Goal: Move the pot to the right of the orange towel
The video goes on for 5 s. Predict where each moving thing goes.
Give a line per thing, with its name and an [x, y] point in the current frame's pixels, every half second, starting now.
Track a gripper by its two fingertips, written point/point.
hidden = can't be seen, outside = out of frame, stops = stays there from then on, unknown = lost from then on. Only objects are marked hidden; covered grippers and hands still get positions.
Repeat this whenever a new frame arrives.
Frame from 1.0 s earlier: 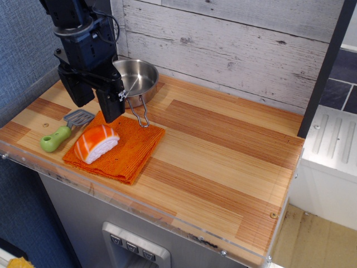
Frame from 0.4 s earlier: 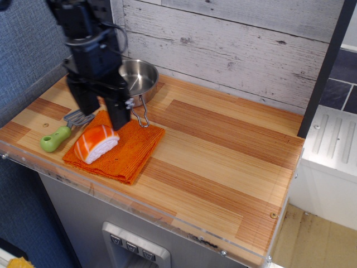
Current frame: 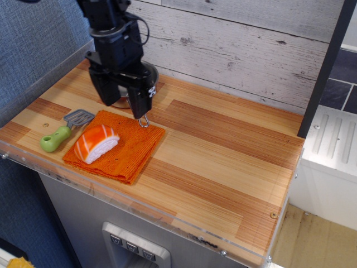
small steel pot: [127, 85] [127, 85] [127, 85] [127, 85] [127, 85] [127, 83] [127, 81] [141, 87] [162, 117] [173, 145] [184, 173]
black robot gripper: [112, 103]/[142, 116] [126, 83]/[155, 97] [132, 76]/[160, 93] [138, 85]/[158, 98] [146, 98]/[155, 103] [146, 98]/[153, 102] [146, 95]/[152, 99] [161, 103]/[169, 108] [181, 141]/[189, 146] [187, 171]/[196, 177] [194, 202]/[202, 209]

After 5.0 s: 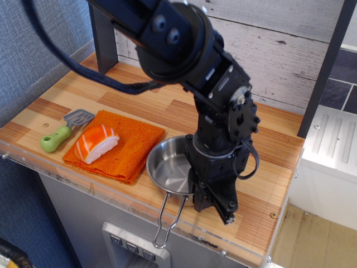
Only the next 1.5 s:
black robot gripper: [194, 202]/[202, 209] [194, 189]/[209, 211] [194, 175]/[216, 213] [187, 149]/[212, 184]

